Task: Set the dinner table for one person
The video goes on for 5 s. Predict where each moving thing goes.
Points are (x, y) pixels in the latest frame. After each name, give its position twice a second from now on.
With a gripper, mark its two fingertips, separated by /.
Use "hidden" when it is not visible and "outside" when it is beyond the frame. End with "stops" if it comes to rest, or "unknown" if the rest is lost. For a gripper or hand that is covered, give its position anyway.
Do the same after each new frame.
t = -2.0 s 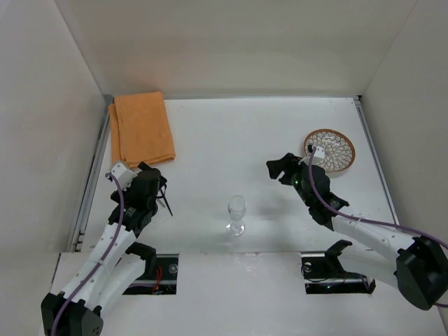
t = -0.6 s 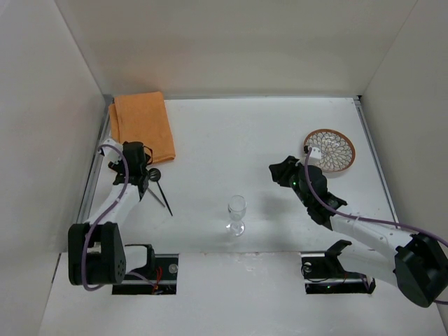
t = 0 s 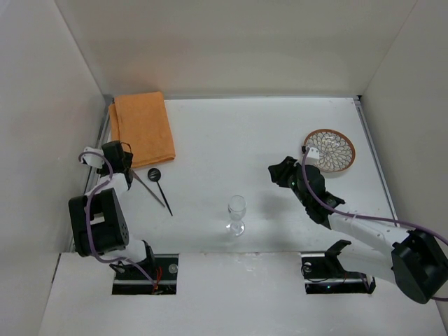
orange cloth placemat: (141, 129) (141, 129) (141, 129) (141, 129) (143, 129) (150, 127) (168, 125) (186, 128) (188, 129) (188, 129) (192, 130)
silver knife: (148, 188) (148, 188) (148, 188) (148, 188) (148, 188) (150, 190) (154, 195) (157, 199) stops
robot's left gripper: (122, 166)/(125, 156) (123, 164)/(125, 157) (122, 165)/(125, 157) (125, 165)/(127, 160) (127, 162)/(128, 159) (172, 118)/(175, 117) (236, 131)/(240, 131) (199, 122)/(211, 119) (141, 154)/(148, 143) (129, 165)/(133, 153) (136, 153)/(141, 142)
robot's right gripper: (269, 166)/(275, 167) (269, 166)/(275, 167) (269, 166)/(275, 167) (270, 165)/(275, 166) (270, 165)/(275, 166) (270, 165)/(275, 166) (266, 165)/(275, 167) (254, 148)/(264, 154) (244, 138)/(251, 144) (243, 140)/(251, 146) (249, 146)/(249, 146)

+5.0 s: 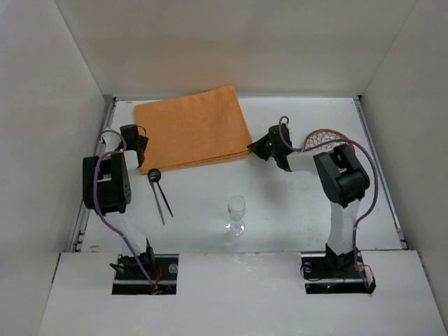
orange cloth placemat: (193, 130) (218, 130) (226, 132) (231, 133) stops
patterned plate: (329, 150) (329, 150) (329, 150) (329, 150) (329, 150) (329, 150) (326, 145) (294, 122) (230, 123) (229, 127) (229, 130)
robot's left gripper: (138, 151)/(142, 141) (166, 138)/(172, 130) (174, 145)/(181, 136) (174, 145)/(182, 137) (183, 138)/(186, 136) (184, 166)/(193, 162) (183, 166)/(194, 162) (178, 167)/(190, 161) stops
robot's right gripper: (250, 147)/(250, 147) (274, 152)/(274, 152) (289, 155)/(290, 156) (294, 155)/(298, 161) (334, 149)/(341, 161) (337, 169)/(341, 179) (342, 169)/(342, 169) (305, 132)/(305, 132) (249, 128)/(249, 128) (247, 135)/(248, 135) (250, 124)/(262, 131)

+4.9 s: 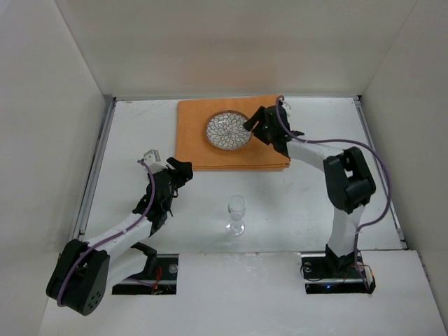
clear stemmed glass: (237, 215) (237, 215) (237, 215) (238, 214) (251, 173) (267, 121) (270, 97) (267, 94) stops
robot's right gripper: (245, 125)/(257, 133) (253, 154)/(253, 154) (241, 196)/(248, 191) (240, 198)/(242, 196) (255, 171)/(255, 171) (286, 100)/(286, 100) (281, 86)/(281, 86) (278, 87)/(278, 87) (271, 85)/(280, 86) (270, 82)/(284, 83) (271, 74)/(287, 76)

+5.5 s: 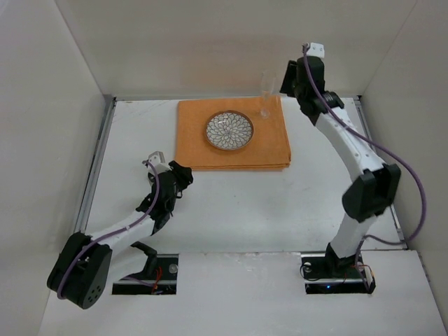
black spoon: (160, 189) (160, 189) (160, 189) (160, 189) (162, 189) (163, 189) (164, 184) (174, 168) (216, 144) (255, 131) (267, 132)
robot's left gripper: (180, 172)/(189, 168) (178, 168)/(180, 167) (158, 189)/(166, 184) (161, 194)/(167, 191) (162, 194)/(167, 192) (163, 194)/(166, 192) (164, 190)/(166, 189) (174, 173)/(176, 172) (216, 150)/(218, 150) (258, 134)/(260, 134) (267, 138)/(269, 137)
robot's right gripper: (285, 82)/(295, 84) (271, 150)/(271, 150) (259, 173)/(260, 173) (254, 177)/(255, 177) (253, 177)/(255, 177) (253, 178)/(255, 177) (253, 178)/(256, 177) (253, 177)/(257, 177) (270, 170)/(273, 170) (290, 165)/(290, 166) (291, 166)/(291, 166)

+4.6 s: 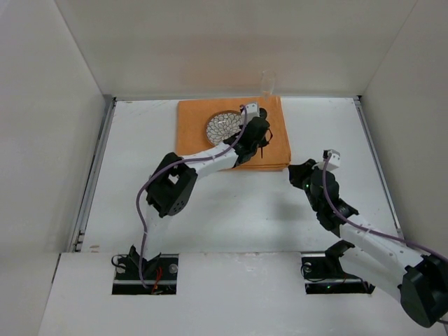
black spoon: (262, 129) (268, 132) (267, 137) stops
silver knife: (157, 200) (157, 200) (157, 200) (157, 200) (157, 200) (156, 200) (161, 193) (173, 175) (187, 154) (191, 129) (194, 134)
robot's left gripper: (260, 135)/(262, 135) (267, 139)/(270, 138) (262, 143)/(272, 142) (197, 153)/(206, 149) (151, 200)/(158, 194) (153, 211)/(160, 206) (156, 207)/(159, 205) (162, 202)/(164, 200) (187, 159)/(190, 159) (191, 135)/(194, 135) (194, 139)/(196, 139)

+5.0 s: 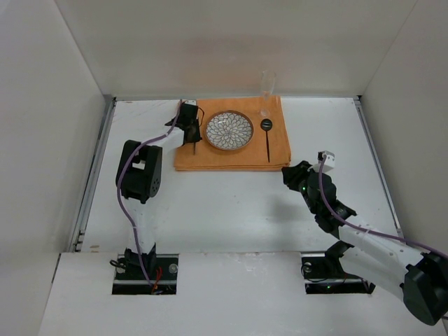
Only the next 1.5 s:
robot's left gripper: (194, 139)/(196, 139) (188, 140)/(196, 140) (185, 142)/(211, 136) (184, 179)/(208, 173)

